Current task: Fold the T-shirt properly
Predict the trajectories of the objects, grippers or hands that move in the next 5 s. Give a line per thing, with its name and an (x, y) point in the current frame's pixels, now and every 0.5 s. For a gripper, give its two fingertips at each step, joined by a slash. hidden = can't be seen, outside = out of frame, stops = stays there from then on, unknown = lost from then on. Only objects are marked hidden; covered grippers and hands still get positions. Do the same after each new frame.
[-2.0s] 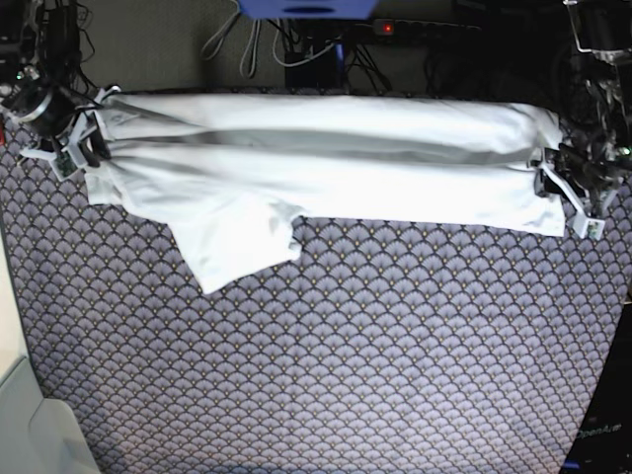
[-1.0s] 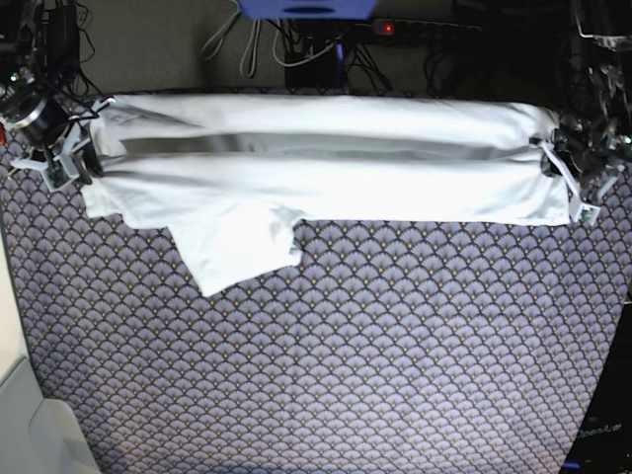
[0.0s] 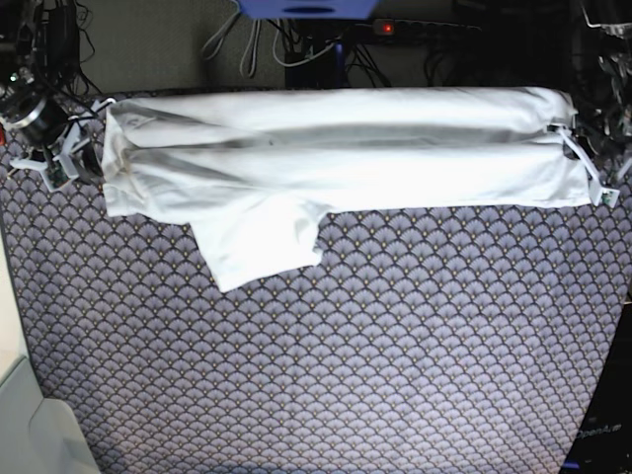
robot's left gripper: (568, 154)/(565, 153) (563, 158)/(529, 149) (560, 159)/(525, 150) stops
robot's right gripper: (101, 174)/(93, 180) (99, 197)/(72, 211) (196, 250)/(169, 277) (224, 268)/(200, 285) (239, 254)/(218, 269) (205, 273)/(204, 274) (166, 211)/(165, 213) (173, 168)/(171, 169) (168, 156)/(166, 158) (160, 158)/(158, 159) (161, 157)/(159, 158)

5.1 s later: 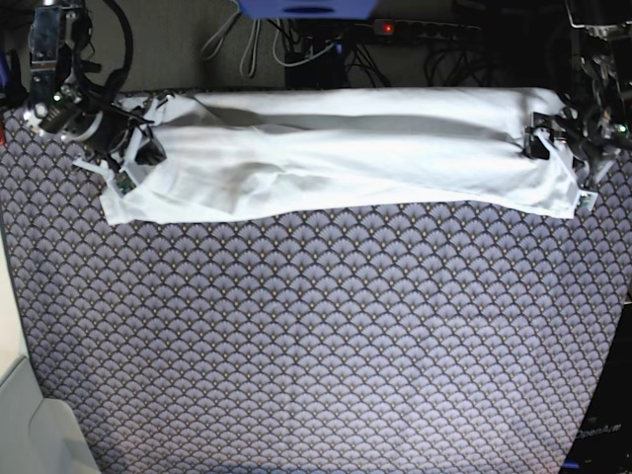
white T-shirt: (332, 153) (331, 153) (331, 153) (332, 153) (332, 154) (332, 154) (331, 154) (329, 154) (303, 156) (272, 159) (260, 159)
robot's left gripper: (558, 158)/(523, 150) (558, 168)/(522, 157) (581, 159)/(546, 154) (570, 152)/(536, 150) (570, 154)/(537, 154) (567, 153)/(535, 154) (561, 153)/(531, 155) (542, 154)/(536, 155) (499, 206)/(492, 206) (357, 201)/(350, 203) (276, 182)/(269, 183)
robot's right gripper: (161, 157)/(160, 158) (170, 151)/(168, 152) (170, 152)/(168, 153) (170, 151)/(168, 153) (170, 152)/(168, 153) (170, 152)/(168, 154) (170, 154)/(168, 155) (174, 159)/(172, 161) stops

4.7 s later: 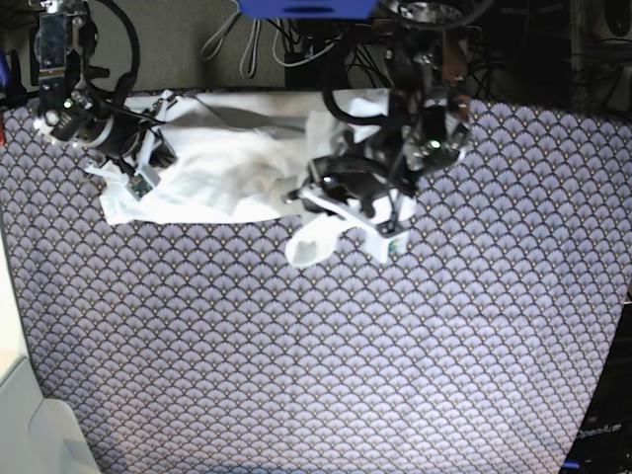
robot's left gripper: (314, 201)/(307, 203) (276, 183)/(268, 184) (250, 185)/(224, 188) (280, 189)/(255, 192) (297, 183)/(281, 184) (256, 163)/(227, 159) (274, 163)/(242, 157) (266, 165)/(233, 152) (262, 206)/(226, 199) (376, 195)/(350, 199) (391, 168)/(362, 173)

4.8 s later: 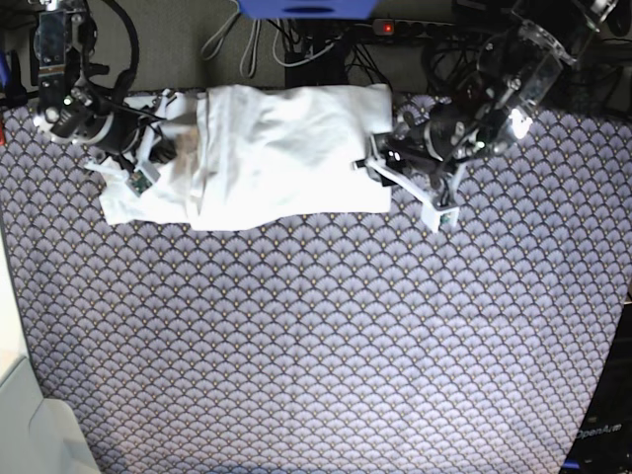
robot's left gripper: (385, 170)/(365, 173) (395, 174)/(363, 180) (385, 167)/(358, 175) (378, 175)/(371, 177) (384, 175)/(377, 178) (385, 175)/(378, 177) (390, 174)/(383, 176) stops
robot's right gripper: (173, 155)/(171, 156) (172, 153)/(171, 154) (171, 154)/(170, 155) (145, 187)/(143, 188) (142, 174)/(140, 175) (175, 147)/(163, 159) (162, 150)/(140, 169) (151, 156)/(115, 177) (139, 161)/(104, 176) (145, 159)/(111, 172) (153, 155)/(118, 167)

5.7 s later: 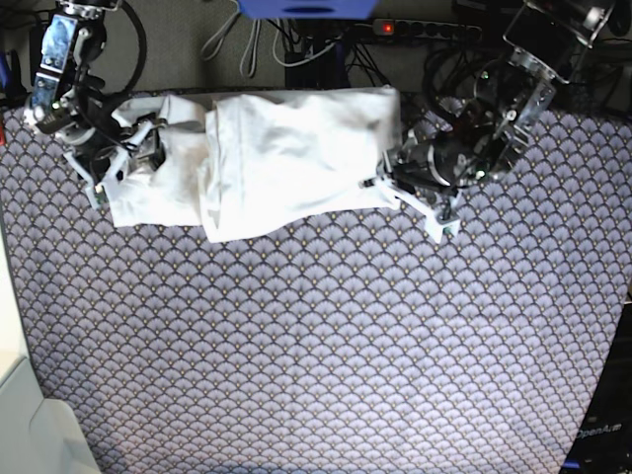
white T-shirt: (255, 160) (263, 161) (271, 162) (303, 163) (325, 162) (346, 161) (367, 162) (373, 166) (373, 173) (377, 175) (383, 176)
robot's left gripper: (392, 176)/(385, 178) (391, 176)/(384, 178) (392, 177)/(385, 179) (393, 177)/(386, 179) (393, 175)/(386, 177) (407, 174)/(400, 176) (423, 183)/(416, 186) (422, 194)/(416, 197) (420, 214)/(413, 216) (441, 221)/(426, 230) (482, 216)/(458, 232)
robot's right gripper: (167, 160)/(134, 170) (152, 160)/(147, 162) (185, 167)/(179, 171) (229, 193)/(223, 198) (339, 149)/(335, 155) (347, 155)/(341, 164) (393, 137)/(387, 147) (410, 141)/(405, 152) (409, 156)/(402, 166) (413, 162)/(405, 169) (415, 160)/(408, 168)

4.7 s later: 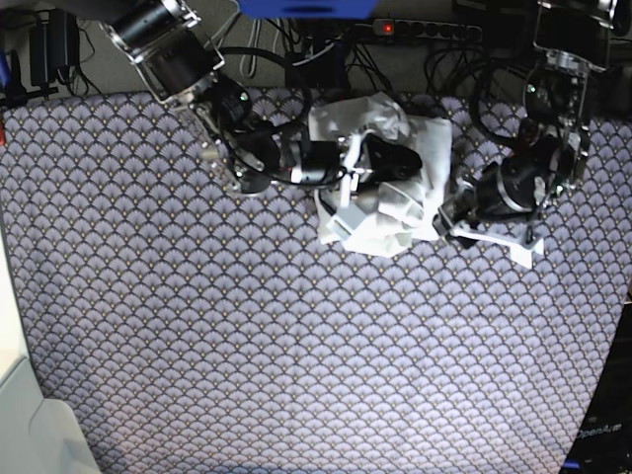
white T-shirt: (380, 176) (385, 176) (392, 182) (395, 185) (395, 185) (396, 184) (398, 183) (398, 179) (398, 179) (394, 186) (391, 192)
robot's left gripper: (459, 217)/(436, 235) (526, 204)/(505, 223) (587, 171)/(571, 193) (586, 170)/(570, 192) (592, 166)/(575, 187) (597, 169)/(580, 190) (595, 162)/(577, 183) (593, 146)/(575, 167) (590, 131)/(572, 151) (585, 120)/(567, 140) (584, 121)/(567, 141)
robot's right gripper: (415, 158)/(408, 166) (420, 159)/(413, 168) (435, 166)/(418, 183) (457, 156)/(437, 187) (396, 181)/(374, 216) (343, 155)/(333, 168) (423, 113)/(415, 128) (449, 131)/(442, 147) (451, 172)/(444, 187) (438, 216)/(430, 228) (419, 235)/(410, 244)

